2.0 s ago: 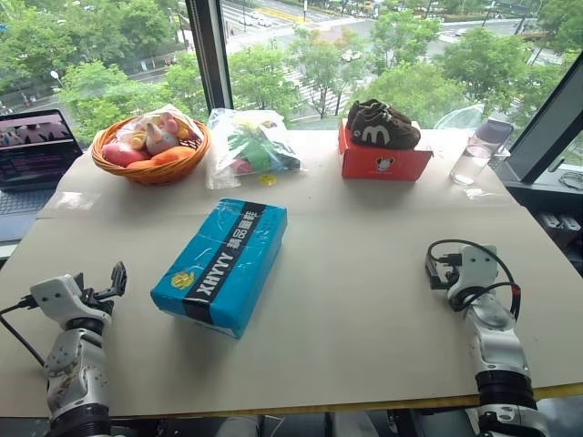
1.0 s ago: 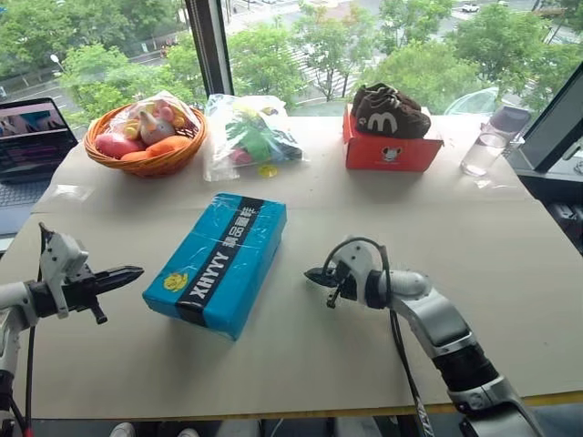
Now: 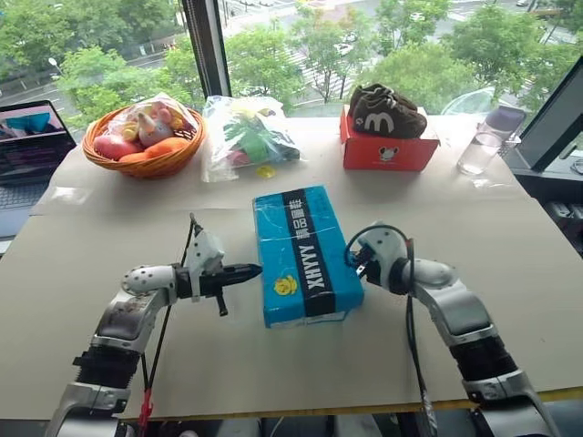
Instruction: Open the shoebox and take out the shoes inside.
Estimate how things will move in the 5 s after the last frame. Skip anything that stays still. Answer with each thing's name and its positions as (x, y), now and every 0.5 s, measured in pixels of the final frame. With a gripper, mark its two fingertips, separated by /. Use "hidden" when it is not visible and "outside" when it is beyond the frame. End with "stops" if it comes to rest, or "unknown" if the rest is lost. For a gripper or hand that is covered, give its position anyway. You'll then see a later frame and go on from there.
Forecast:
blue shoebox: (304, 258) (304, 258) (303, 254) (293, 247) (263, 246) (257, 260) stops
left gripper: (261, 267)/(262, 270) (230, 281)/(232, 285) (234, 317)/(236, 320) (245, 324)/(247, 329) (243, 327)/(245, 331) (218, 311)/(221, 316) (215, 274)/(218, 278) (218, 248)/(221, 251) (225, 253)/(226, 257) (230, 259)/(231, 263) (230, 259)/(231, 263)
right gripper: (342, 259)/(345, 256) (350, 266)/(353, 263) (338, 266)/(340, 262) (317, 232)/(318, 228) (263, 180)/(265, 176) (292, 212)/(295, 209) (318, 234)/(321, 231) (317, 241)/(320, 238) (297, 241)/(300, 238) (282, 255)/(293, 223) (276, 267)/(289, 233)

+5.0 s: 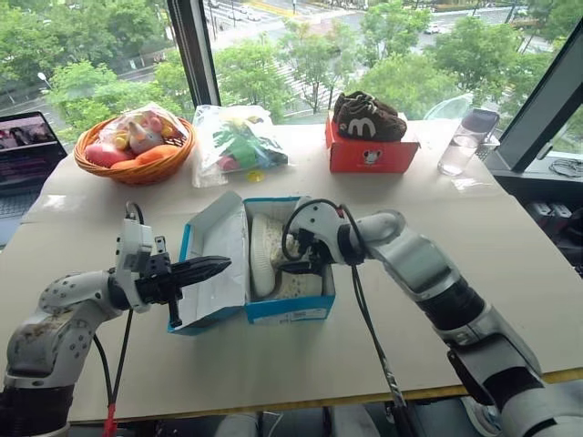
blue shoebox: (254, 261) (256, 262) (255, 262) (250, 261) (247, 261) (249, 261) (263, 261) (266, 262) stops
white shoe: (303, 260) (302, 260) (300, 259) (296, 256) (293, 249) (290, 218) (304, 177) (354, 195) (404, 213) (425, 223) (425, 223)
white shoe: (269, 252) (269, 252) (269, 252) (263, 252) (262, 253) (268, 248) (281, 253) (289, 253) (297, 252) stops
right gripper: (276, 267)/(289, 233) (281, 259)/(288, 248) (278, 255)/(283, 249) (276, 247)/(280, 243) (282, 226)/(286, 221) (287, 190)/(291, 187) (310, 153)/(315, 149) (358, 178)/(363, 173) (406, 204)/(410, 196) (418, 211)/(446, 206) (313, 186)/(338, 160)

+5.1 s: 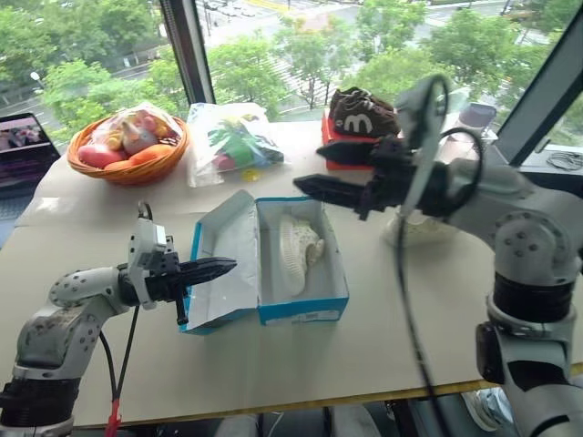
white shoe: (301, 252) (301, 252) (300, 253) (290, 254) (278, 253) (285, 249) (292, 245) (292, 243) (287, 243) (285, 244) (282, 243)
right gripper: (292, 181)/(316, 151) (271, 244)/(300, 231) (283, 256)/(313, 240) (272, 287)/(301, 271) (266, 282)/(295, 267) (283, 267)/(303, 247) (301, 252)/(311, 227) (303, 242)/(310, 217) (294, 239)/(302, 218) (291, 246)/(298, 227) (291, 240)/(295, 229)

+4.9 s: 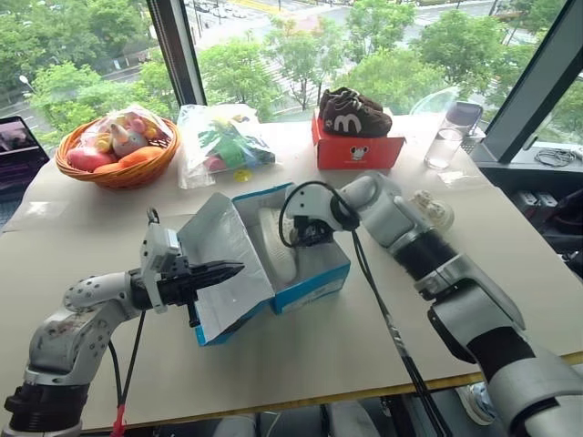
white shoe: (282, 243) (281, 243) (278, 244) (274, 193) (270, 142) (330, 66) (453, 146) (461, 226) (455, 236) (449, 246) (439, 248)
left gripper: (242, 263)/(244, 267) (245, 264)/(247, 268) (245, 264)/(247, 268) (245, 260)/(247, 264) (245, 256)/(247, 260) (249, 256)/(251, 259) (255, 258)/(258, 261) (261, 256)/(264, 259) (262, 257)/(265, 261) (263, 258)/(266, 262) (249, 250)/(251, 254)
right gripper: (291, 241)/(295, 229) (291, 236)/(294, 229) (289, 233)/(292, 227) (291, 189)/(294, 183) (293, 144)/(296, 140) (358, 76)/(363, 72) (476, 149)/(480, 146) (487, 229)/(491, 225) (473, 239)/(486, 233) (458, 249)/(480, 241) (448, 242)/(482, 224)

